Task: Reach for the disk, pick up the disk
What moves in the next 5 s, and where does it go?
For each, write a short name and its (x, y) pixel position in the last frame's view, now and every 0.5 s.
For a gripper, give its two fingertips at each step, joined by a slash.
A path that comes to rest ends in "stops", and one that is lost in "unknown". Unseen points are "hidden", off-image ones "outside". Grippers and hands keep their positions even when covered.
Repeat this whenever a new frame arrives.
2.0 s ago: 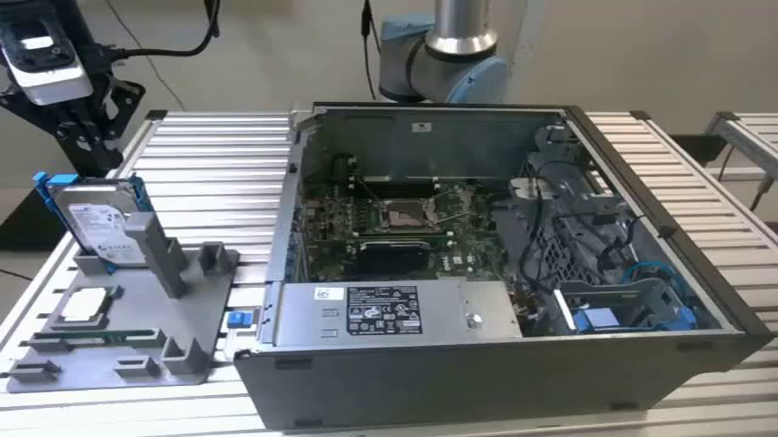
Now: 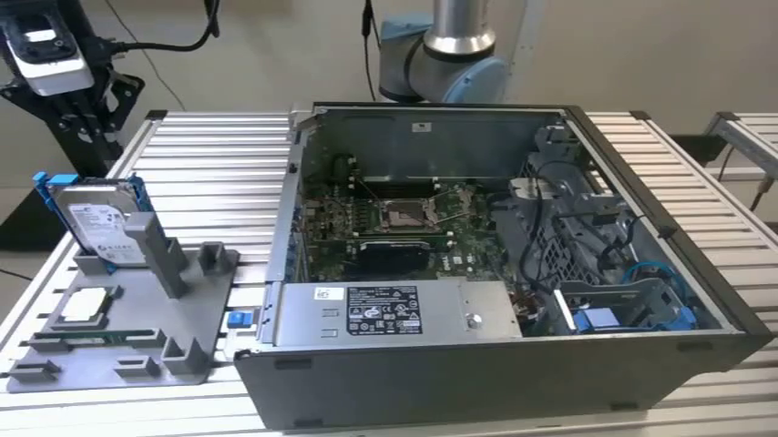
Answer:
gripper: (123, 170)/(123, 170) (105, 170)/(105, 170) (86, 172)/(86, 172) (78, 179)/(78, 179) (71, 184)/(71, 184) (65, 185)/(65, 185) stops

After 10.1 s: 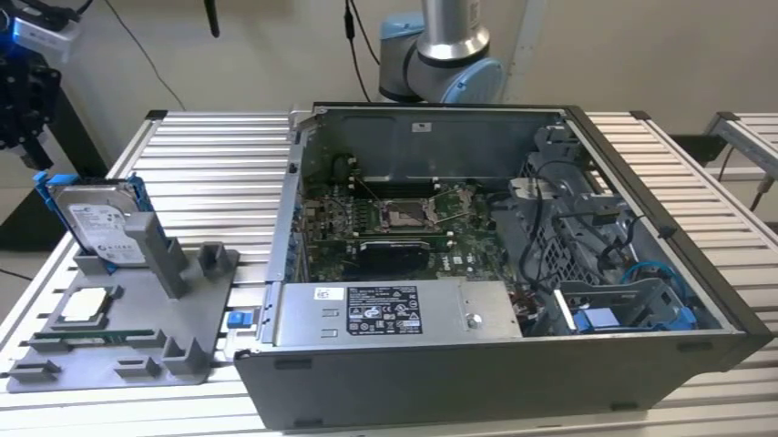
gripper: (55, 183)/(55, 183) (54, 183)/(54, 183) (54, 183)/(54, 183) (54, 184)/(54, 184) (53, 184)/(53, 184) (54, 185)/(54, 185) (55, 185)/(55, 185) (64, 152)/(35, 200) (68, 151)/(39, 198) (72, 156)/(45, 204) (76, 161)/(50, 208)

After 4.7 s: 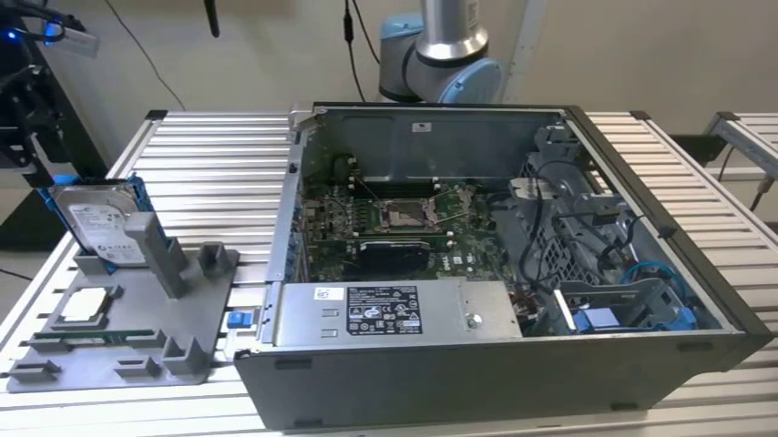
gripper: (73, 159)/(47, 206) (78, 162)/(52, 210) (82, 168)/(57, 215) (86, 173)/(63, 220) (90, 178)/(68, 225) (92, 178)/(72, 226) (93, 179)/(74, 228) (94, 186)/(74, 236) (96, 191)/(78, 241) (99, 192)/(82, 243) (102, 193)/(86, 244)

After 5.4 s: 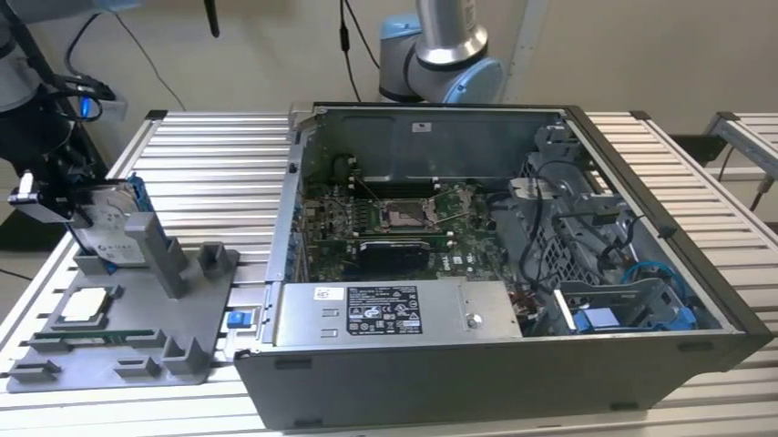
gray parts tray: (126, 313) (126, 313) (126, 313) (129, 308) (133, 303) (135, 300) (136, 299) stops
gripper: (104, 195)/(89, 246) (105, 197)/(91, 248) (106, 197)/(91, 248) (106, 197)/(91, 248) (106, 197)/(91, 248) (106, 197)/(91, 249) (106, 198)/(91, 249) (106, 198)/(91, 249) (106, 198)/(91, 249) (104, 227)/(104, 227) (104, 227)/(104, 227)

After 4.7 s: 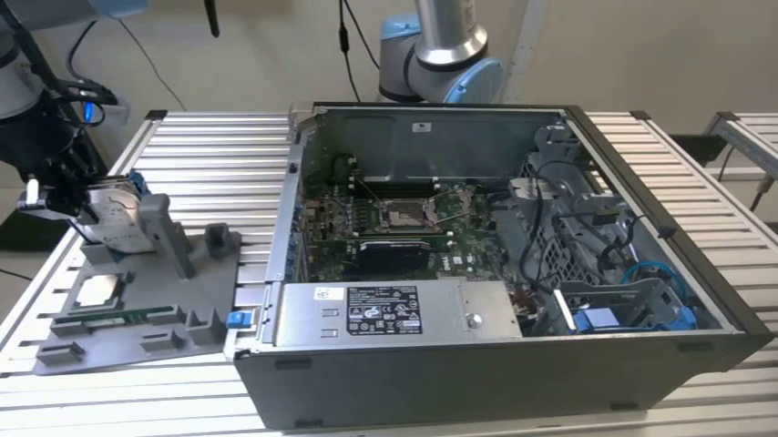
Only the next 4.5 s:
hard disk in blue caddy: (108, 214) (108, 214) (108, 214) (108, 214) (107, 211) (105, 209) (103, 207) (100, 203) (96, 197) (91, 190)
gripper: (104, 227)/(104, 227) (104, 227)/(104, 227) (104, 226)/(104, 226) (103, 226)/(103, 226) (103, 225)/(103, 225) (101, 222)/(101, 222) (99, 219)/(99, 219) (95, 214)/(95, 214) (91, 207)/(91, 207) (86, 200)/(86, 200)

